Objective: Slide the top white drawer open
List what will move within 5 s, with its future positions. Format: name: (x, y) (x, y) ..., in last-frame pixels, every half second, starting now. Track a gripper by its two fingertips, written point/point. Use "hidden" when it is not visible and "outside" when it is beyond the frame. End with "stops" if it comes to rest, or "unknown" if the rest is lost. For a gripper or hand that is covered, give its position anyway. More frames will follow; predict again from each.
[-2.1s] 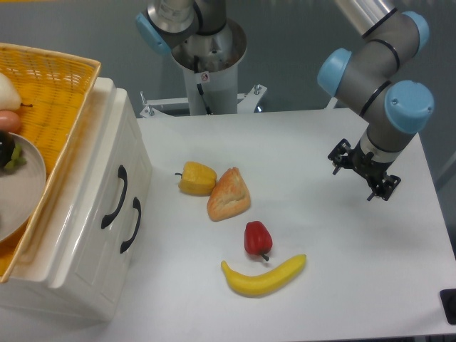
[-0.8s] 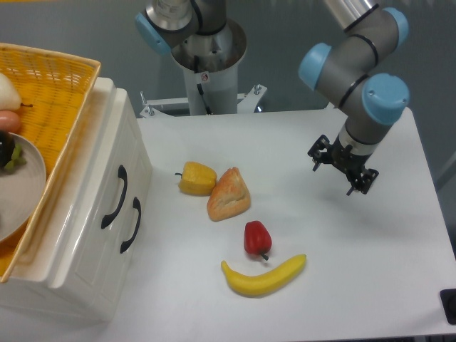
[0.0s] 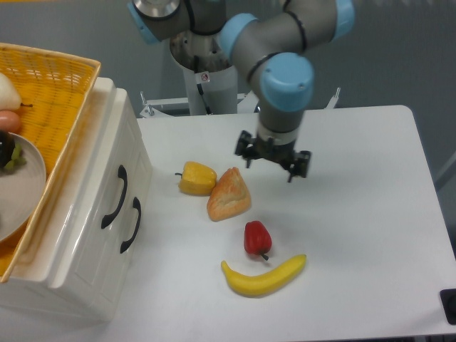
gripper: (287, 177)/(249, 165) (234, 186)/(195, 176) (186, 191)/(145, 180) (178, 197)/(138, 185) (159, 199)/(123, 185) (155, 199)/(123, 187) (152, 201)/(120, 190) (151, 201)/(121, 190) (138, 200)/(114, 190) (134, 198)/(116, 192) (132, 197)/(119, 192)

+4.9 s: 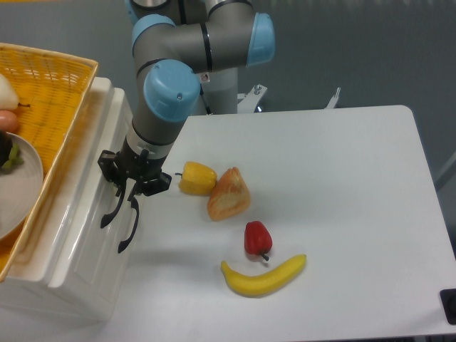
white drawer with black handle: (48, 196) (49, 197) (51, 197) (57, 198) (71, 200) (91, 204) (106, 206) (115, 207) (123, 207) (131, 208) (136, 208)
gripper: (132, 197)/(119, 192) (130, 196)/(121, 193) (131, 196)/(123, 193) (135, 197)/(127, 194) (153, 200)/(146, 198) (170, 203)/(163, 201) (186, 206)/(178, 204) (194, 207)/(187, 205) (204, 206)/(196, 204) (211, 206)/(203, 205) (218, 206)/(209, 204)

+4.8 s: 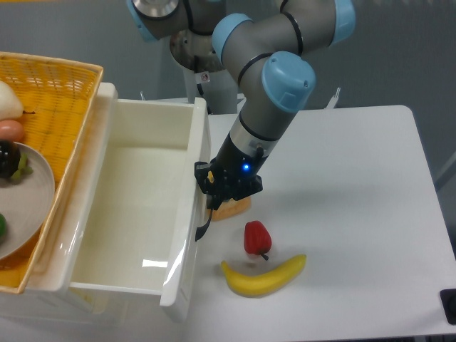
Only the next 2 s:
gripper: (217, 206)/(209, 204) (226, 207)/(206, 202) (237, 207)/(214, 202) (290, 203)/(246, 193) (333, 207)/(293, 194)

